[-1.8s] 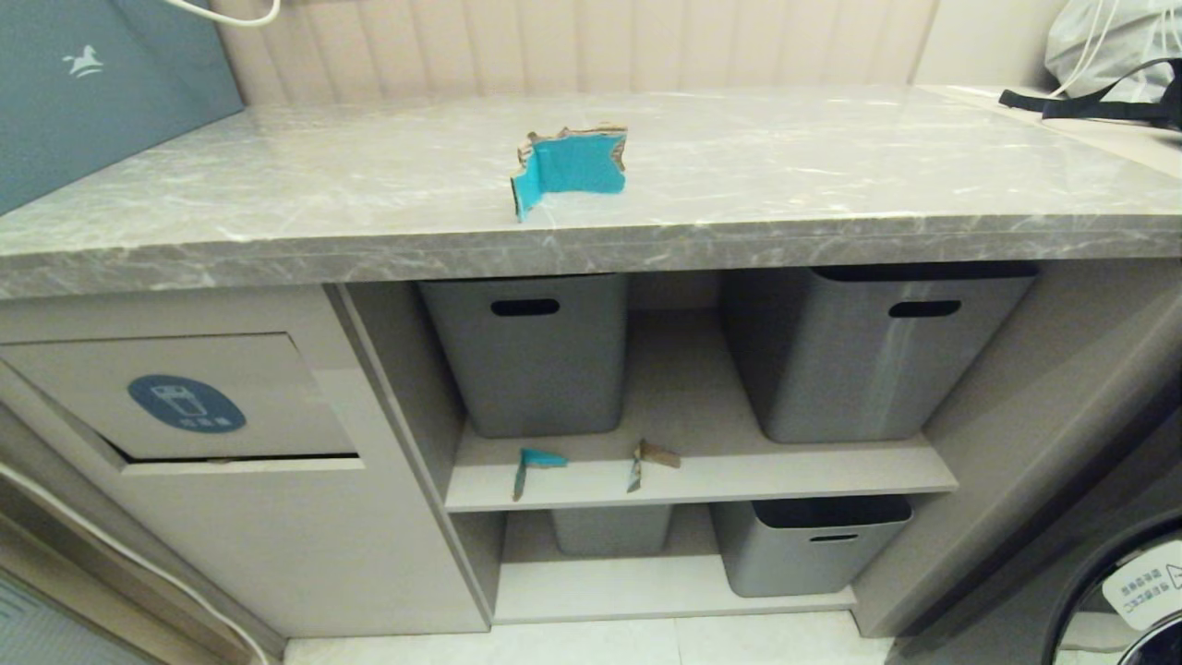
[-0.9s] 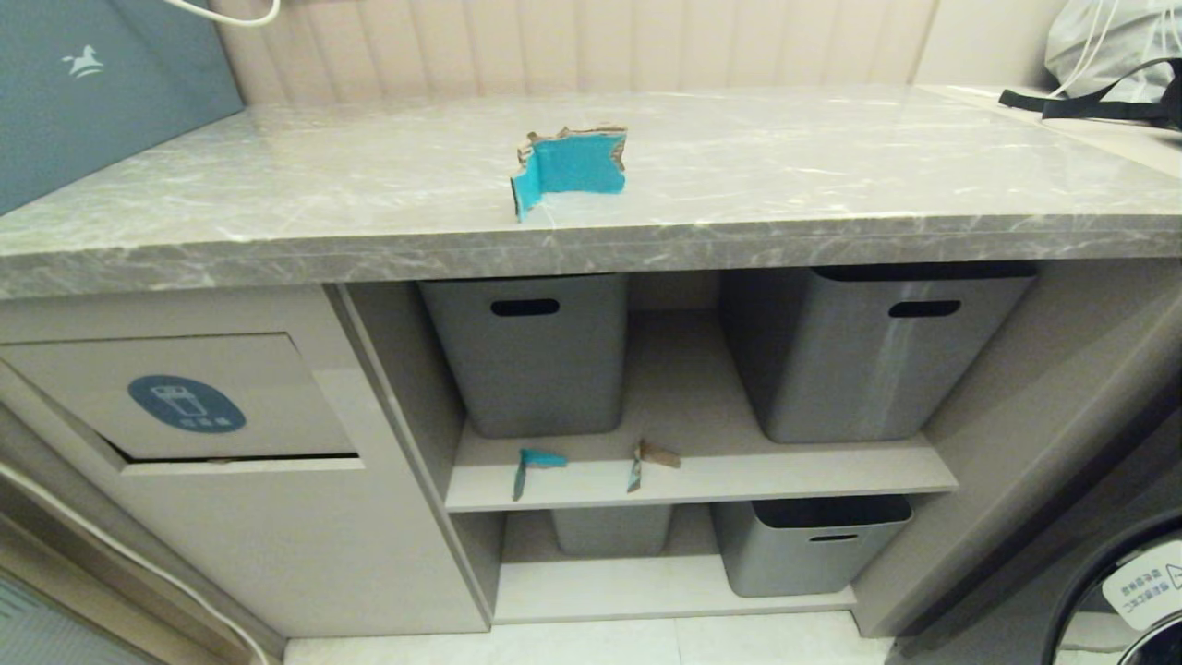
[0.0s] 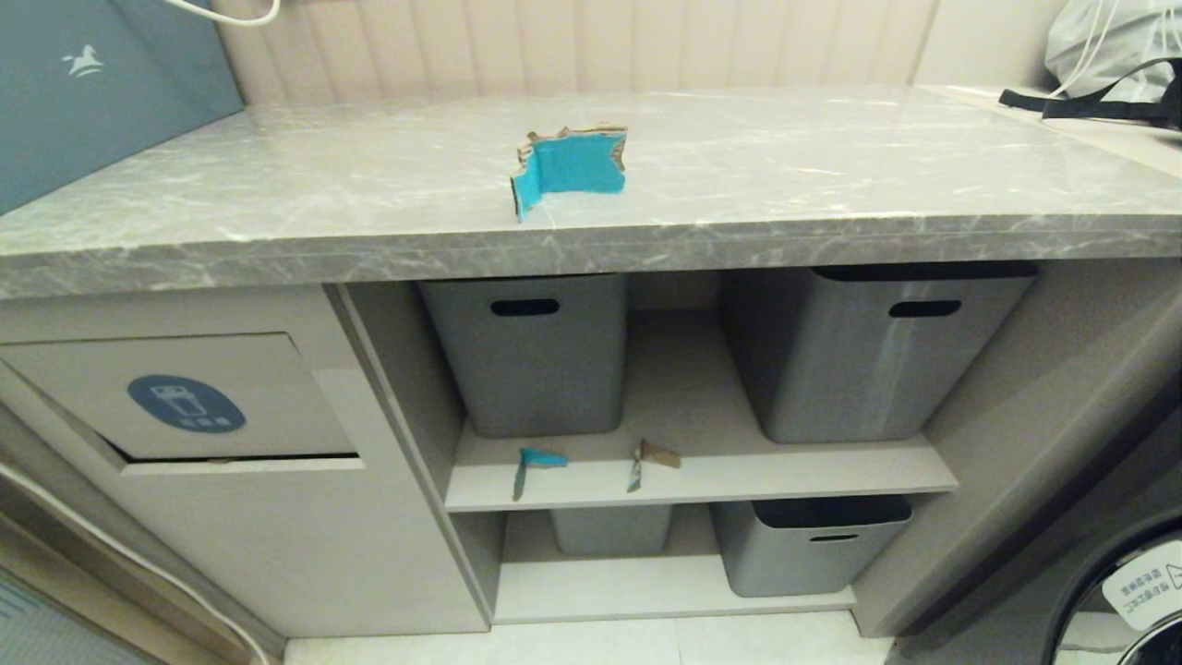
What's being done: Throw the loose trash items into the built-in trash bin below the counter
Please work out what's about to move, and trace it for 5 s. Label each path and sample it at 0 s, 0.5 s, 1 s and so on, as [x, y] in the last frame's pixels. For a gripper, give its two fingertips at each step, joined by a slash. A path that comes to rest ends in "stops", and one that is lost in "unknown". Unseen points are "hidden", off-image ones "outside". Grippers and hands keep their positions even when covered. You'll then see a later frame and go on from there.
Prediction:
large teal cardboard scrap: [567, 168] [567, 168] [567, 168] [567, 168] [567, 168] [567, 168] [567, 168] [567, 168] [573, 162] [545, 169] [371, 241]
robot's left gripper: outside outside [29, 190]/[30, 192] [308, 160]/[310, 162] [462, 182]/[465, 184] [487, 169]/[534, 201] [508, 165]/[578, 208] [529, 166]/[606, 209] [557, 167]/[602, 192] [582, 178]/[586, 180] [505, 146]/[509, 147]

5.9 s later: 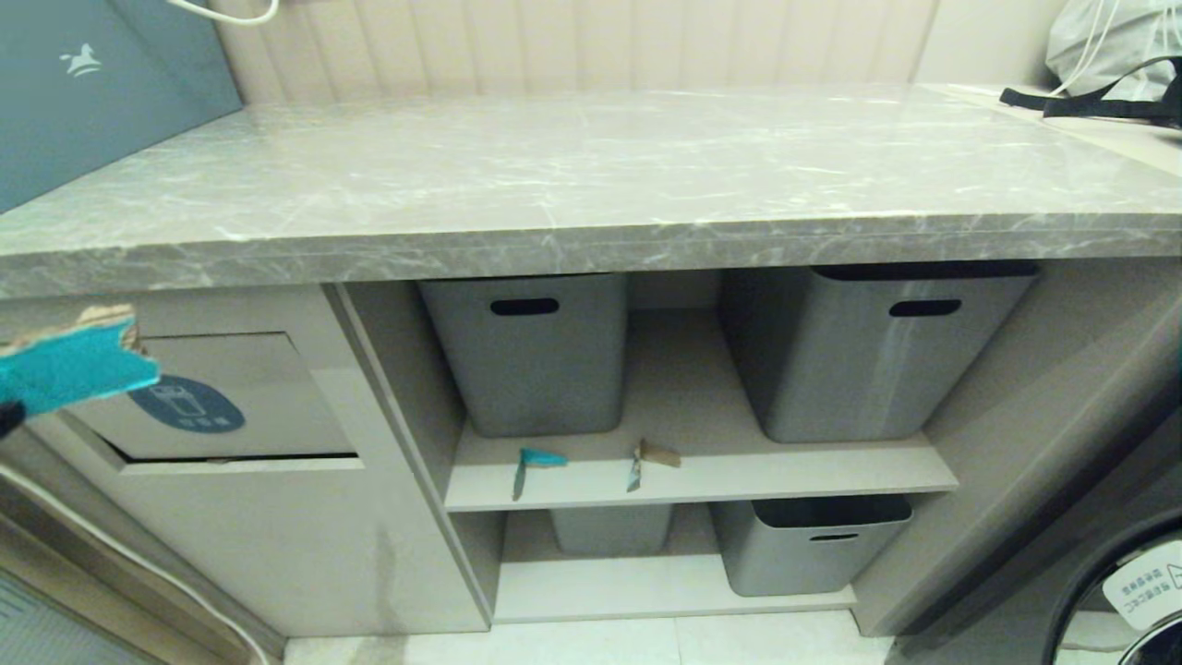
large teal cardboard scrap: [70, 364] [70, 479] [95, 505] [132, 486] [169, 467] [210, 439] [233, 424] [245, 413] [259, 398] [273, 402] [291, 413]
trash bin flap with blue sign: [185, 397] [185, 397] [185, 397] [185, 397] [185, 397] [187, 392] [190, 387] [193, 379] stops
robot's left gripper: [42, 409]/[49, 410] [36, 567]/[44, 566] [82, 520]/[88, 519] [129, 519]/[135, 518] [170, 501]/[175, 501] [213, 460]/[217, 460] [236, 447]/[240, 447] [247, 427]/[251, 427] [262, 405]/[266, 406] [260, 401]/[283, 404] [241, 397]/[297, 405]

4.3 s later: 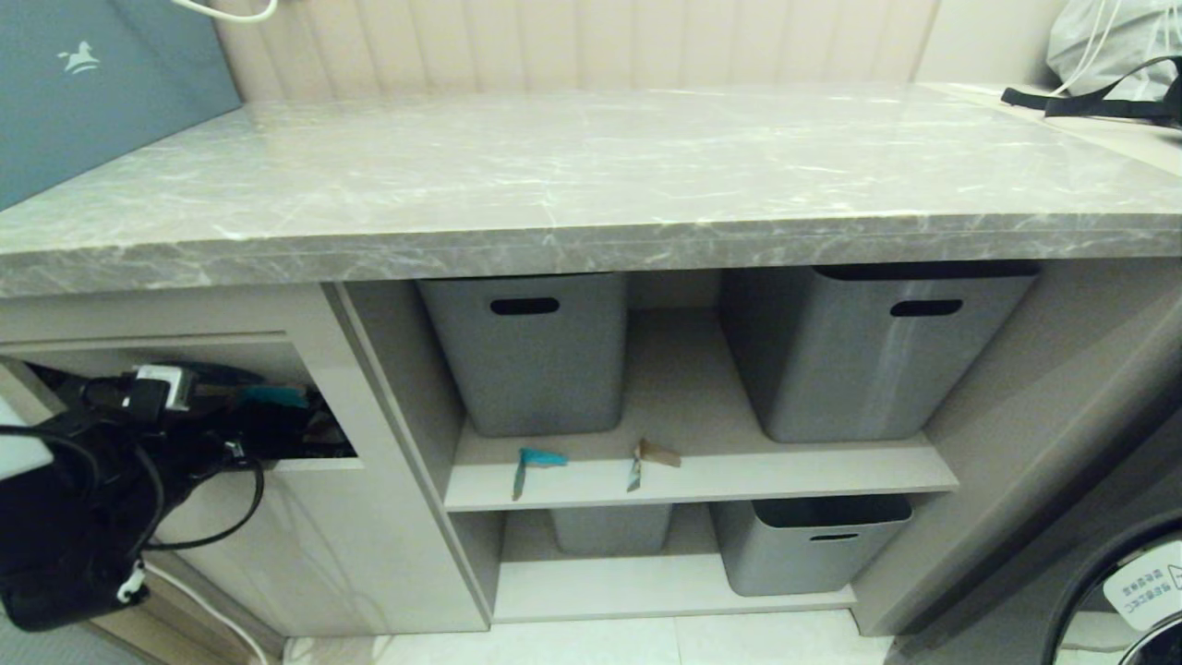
large teal cardboard scrap: [266, 397] [288, 411] [292, 415] [292, 419] hidden hidden hidden hidden hidden hidden hidden
trash bin flap with blue sign: [196, 369] [196, 369] [195, 372] [191, 382] [185, 397] stops
robot's left gripper: [267, 405]/[273, 406] [247, 398]/[295, 404] [228, 396]/[296, 405] [214, 403]/[292, 413] [222, 421]/[255, 425] [227, 429]/[230, 429] [303, 462]/[306, 464] [331, 471]/[333, 473] [383, 528]/[385, 531] [454, 517]/[456, 519] [476, 519]/[478, 521]

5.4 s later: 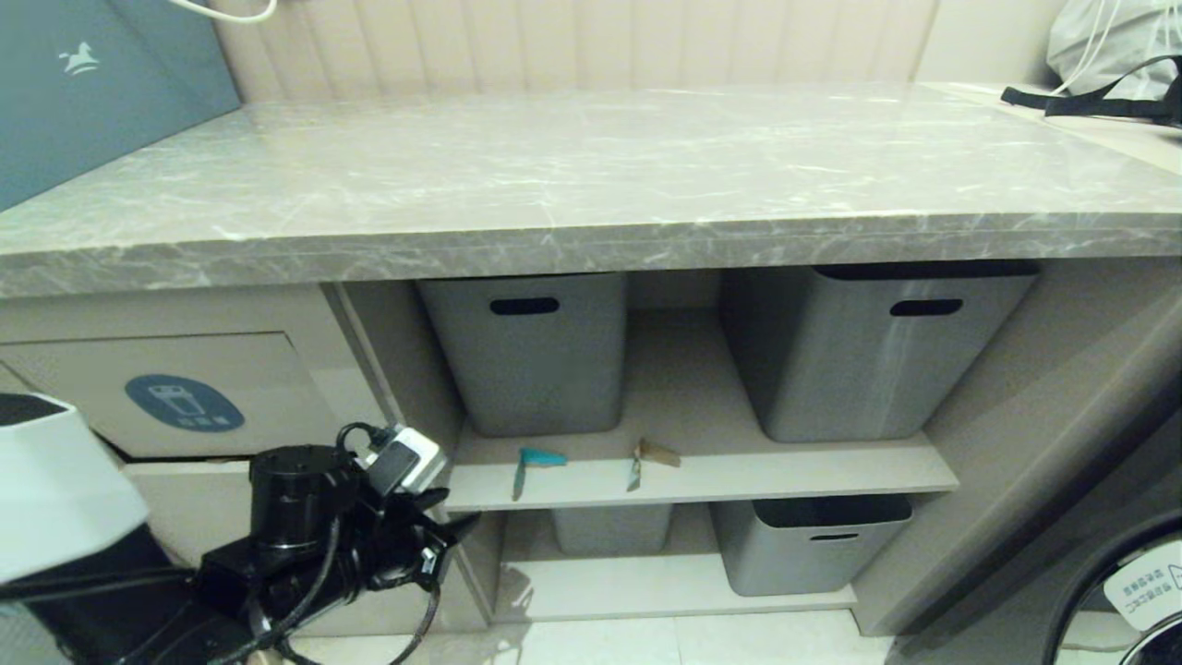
small teal cardboard scrap: [536, 467] [536, 467] [536, 467] [536, 467] [536, 467] [533, 465] [529, 462] [528, 447] [469, 458] [320, 468] [200, 480]
robot's left gripper: [459, 503]/[489, 527] [475, 496]/[527, 533] [482, 485]/[541, 522] [490, 472]/[551, 507] [489, 465]/[551, 498] [491, 465]/[550, 496] [520, 473]/[526, 476] [524, 469]/[527, 470] [479, 456]/[482, 458] [325, 487]/[329, 489] [190, 505]/[194, 505]

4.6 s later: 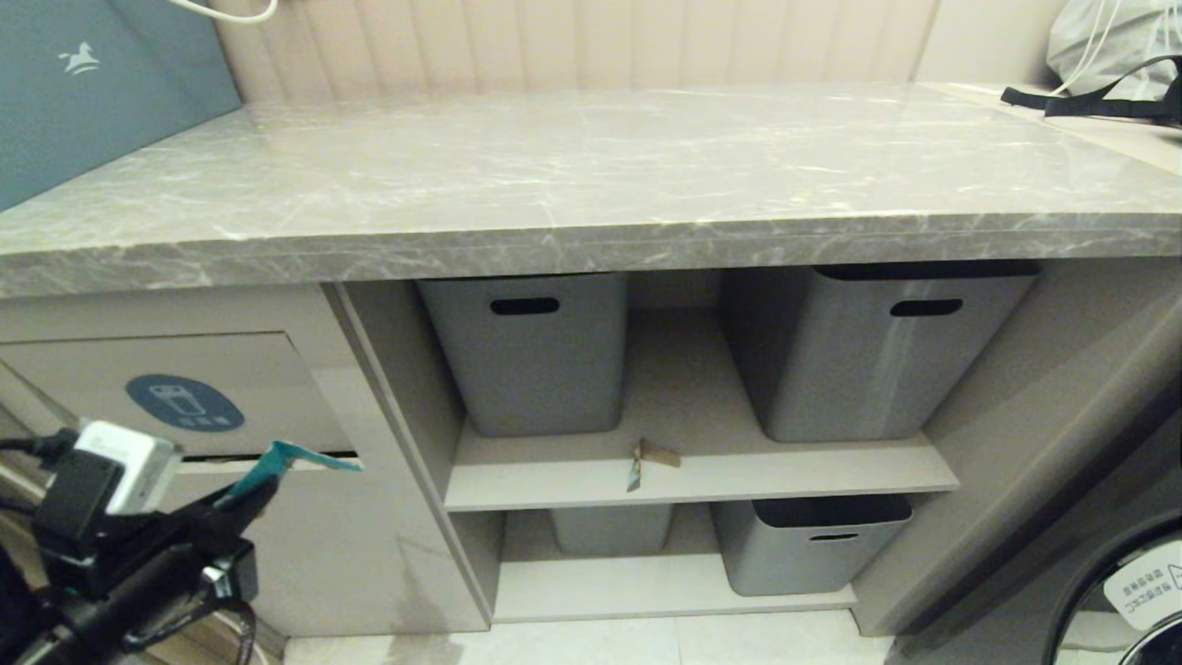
small teal cardboard scrap: [283, 467] [189, 478] [222, 416] [257, 421] [281, 417] [286, 397] [288, 398] [288, 401] hidden hidden hidden
trash bin flap with blue sign: [185, 397] [185, 397] [185, 397] [187, 391] [193, 381] [196, 369] [196, 369] [195, 371] [194, 378] [191, 385] [185, 397]
robot's left gripper: [286, 486]/[290, 487] [188, 500]/[193, 500] [224, 435]/[228, 436] [258, 442]/[262, 442] [283, 430]/[286, 430] [294, 412]/[297, 413] [297, 411]/[299, 411] [283, 412]/[300, 414] [262, 410]/[317, 417] [258, 418]/[303, 424] [258, 433]/[261, 434]

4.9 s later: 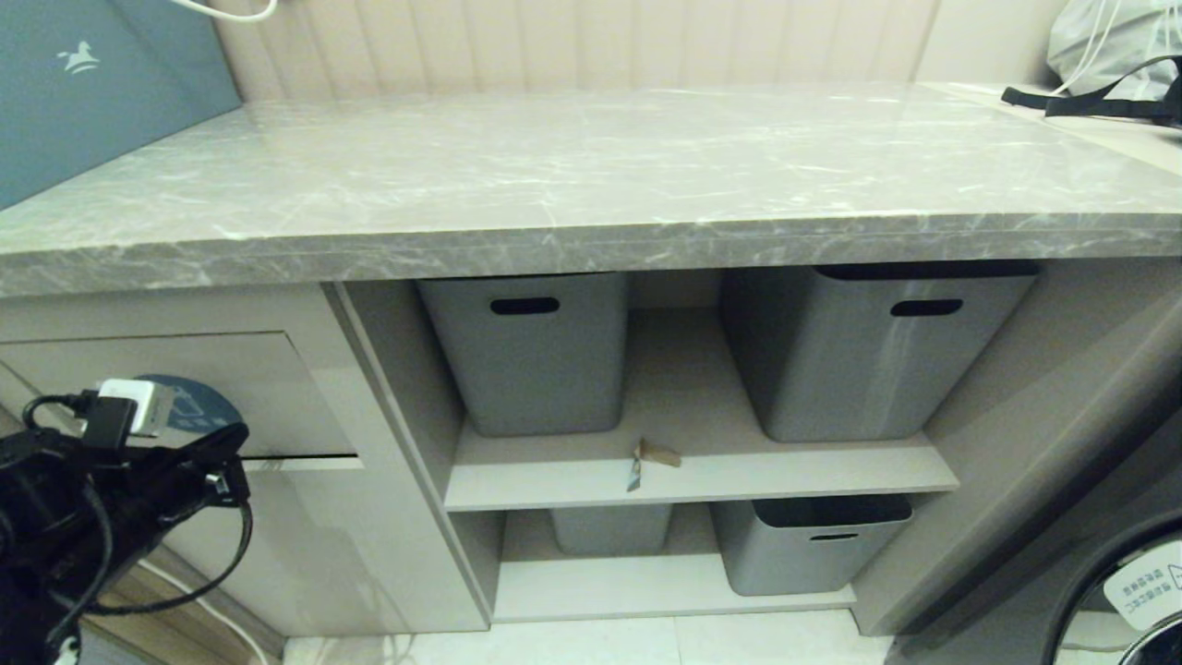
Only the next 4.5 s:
robot's left gripper: [261, 433]/[264, 433] [306, 456]/[309, 457] [453, 517]/[455, 520] [553, 506]/[555, 508] [604, 487]/[632, 521] [611, 468]/[658, 514] [616, 456]/[670, 503] [623, 449]/[678, 497] [628, 449]/[669, 483] [642, 462]/[644, 464]

